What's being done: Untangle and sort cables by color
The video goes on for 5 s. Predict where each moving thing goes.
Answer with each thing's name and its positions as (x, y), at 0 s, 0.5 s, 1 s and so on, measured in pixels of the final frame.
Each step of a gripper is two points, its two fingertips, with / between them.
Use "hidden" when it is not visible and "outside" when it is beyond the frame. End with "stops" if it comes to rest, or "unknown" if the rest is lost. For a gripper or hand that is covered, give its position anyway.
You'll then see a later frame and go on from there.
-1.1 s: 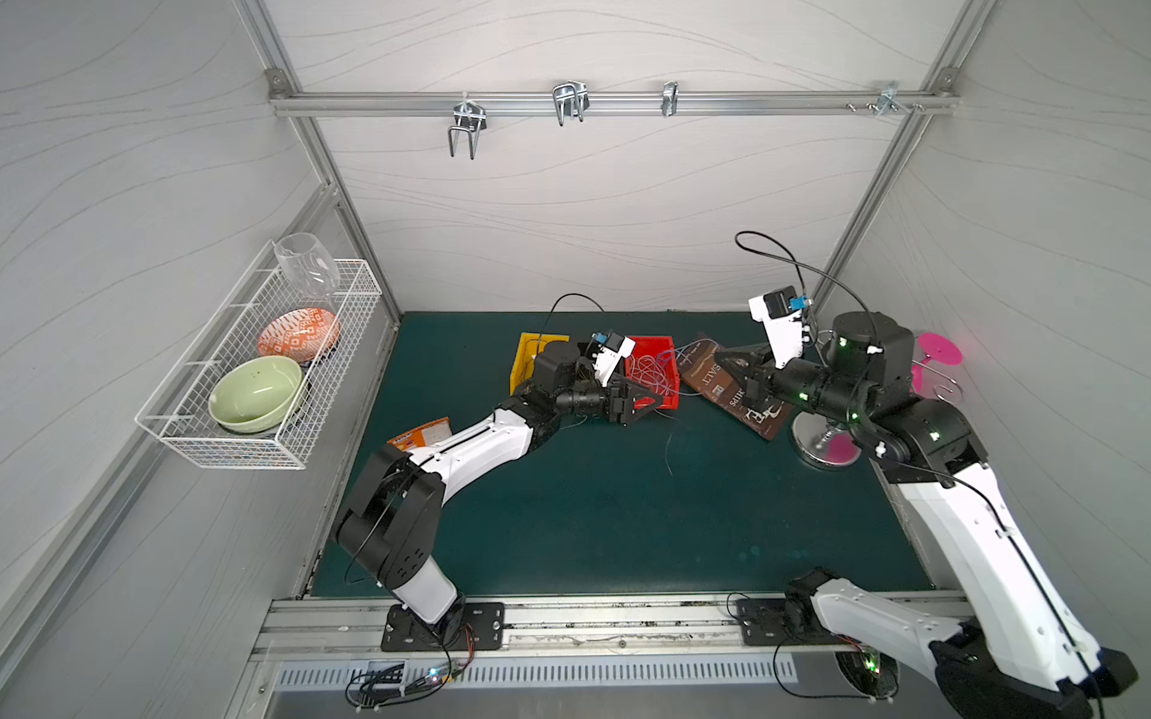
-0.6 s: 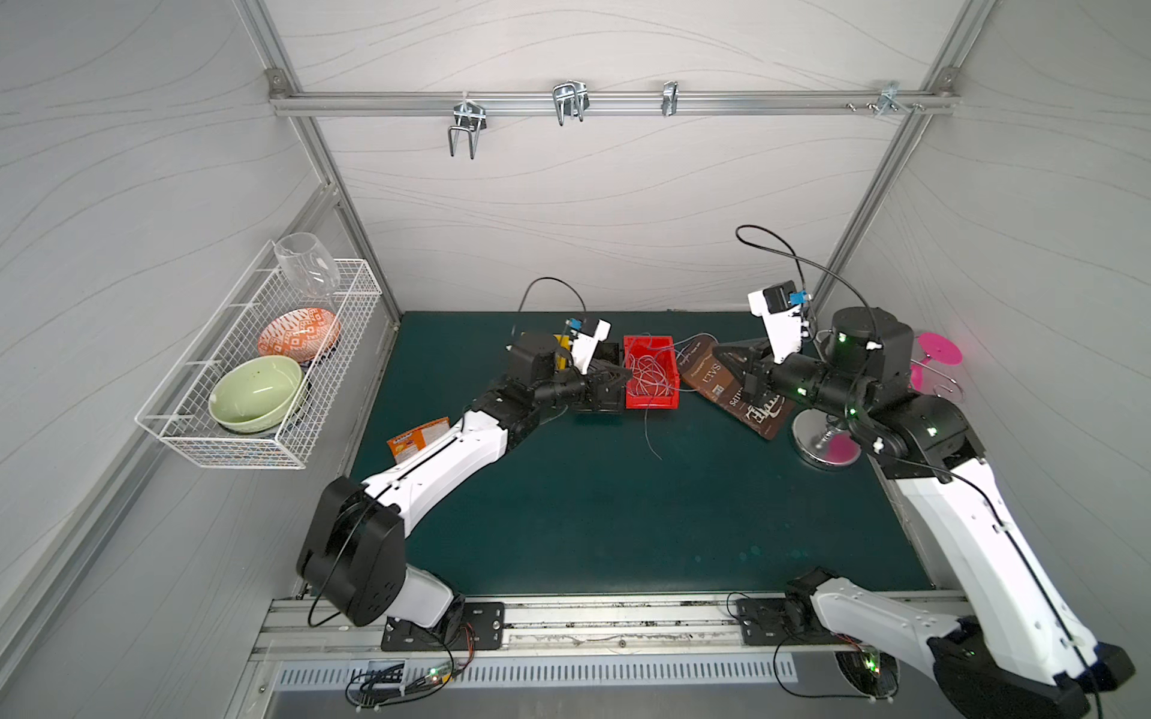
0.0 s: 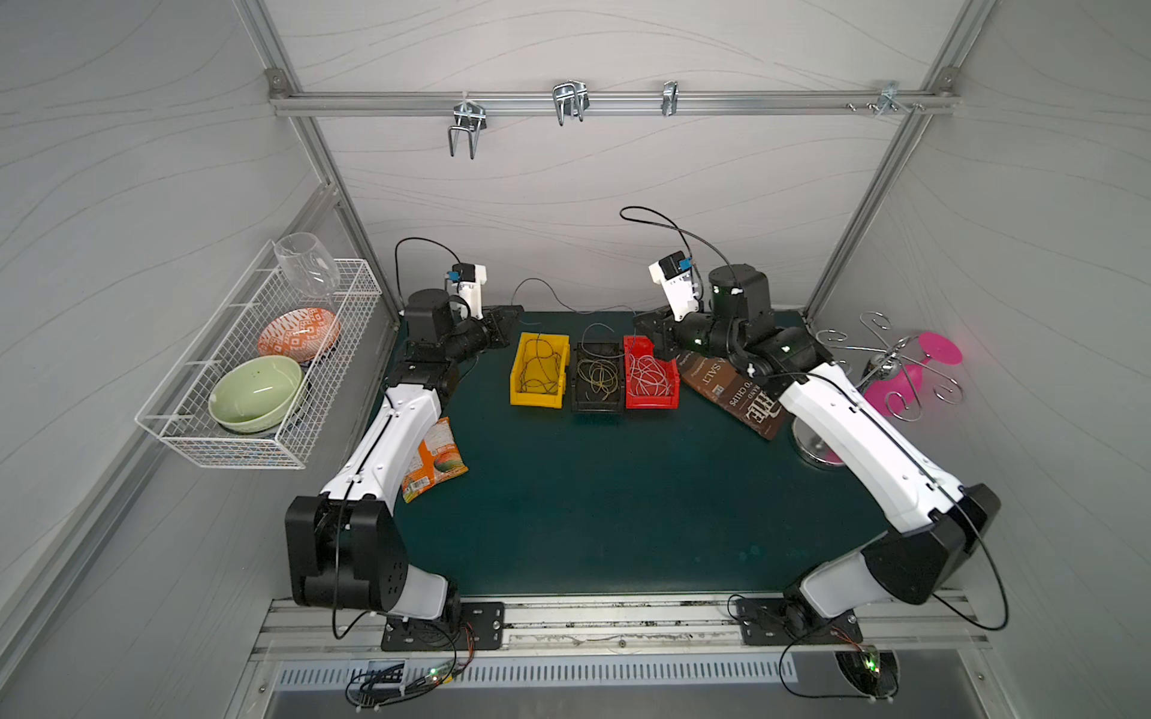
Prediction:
thin black cable: (570, 311) (559, 320) (554, 334) (547, 356) (541, 369) stops
left gripper: (523, 309)/(523, 315) (518, 322)/(518, 327) (532, 340)/(532, 345) (505, 338)/(511, 354) (481, 348)/(492, 373) (477, 353)/(488, 377) (498, 348)/(503, 364) (522, 356)/(522, 361) (527, 365)/(527, 371) stops
right gripper: (633, 320)/(633, 325) (604, 318)/(604, 324) (586, 329)/(586, 334) (574, 342)/(575, 347) (553, 358)/(555, 363) (550, 382)/(554, 388) (550, 379)/(554, 385) (550, 378)/(553, 384) (546, 371)/(550, 377) stops

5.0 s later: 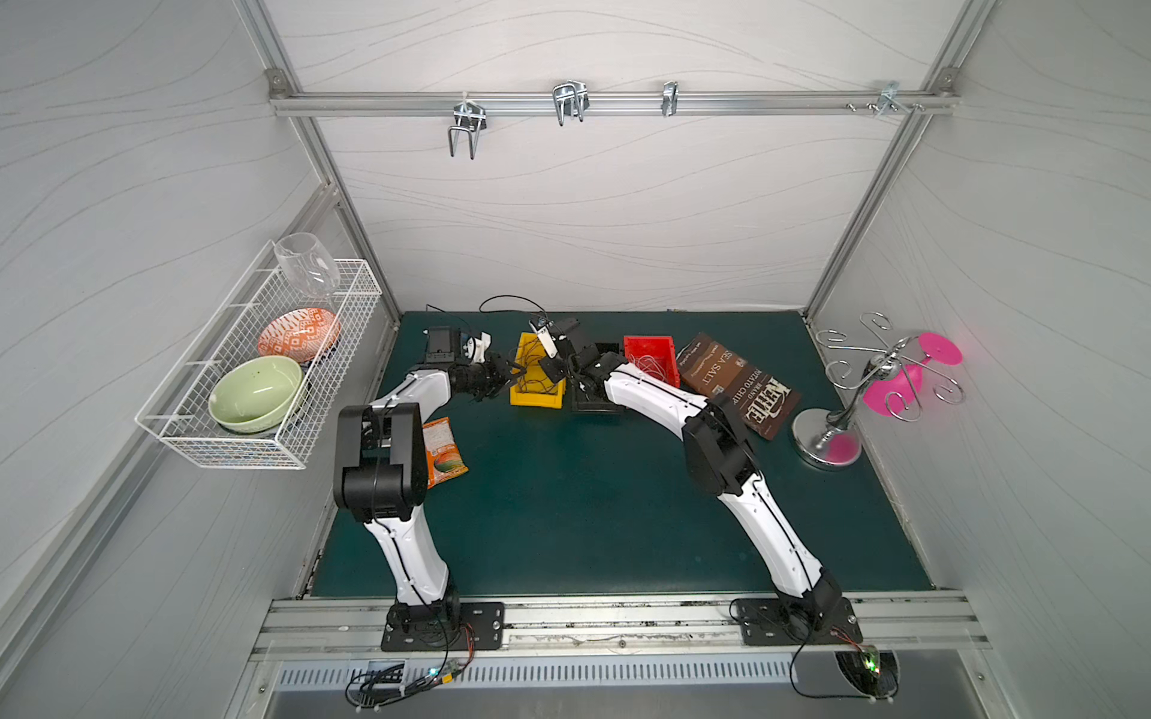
left gripper: (525, 368)/(525, 374) (494, 367)/(497, 380) (491, 359)/(495, 376) (478, 356)/(488, 380) (462, 368)/(477, 397) (455, 404)/(469, 430) (448, 406)/(464, 431) (452, 412)/(468, 436) (468, 408)/(480, 431) (487, 413)/(495, 440) (490, 413)/(496, 438)
right gripper: (540, 365)/(543, 370) (538, 371)/(544, 377) (540, 368)/(545, 376) (602, 356)/(609, 374) (700, 367)/(705, 394) (780, 419)/(777, 442) (764, 421)/(761, 444) (740, 406)/(737, 429) stops

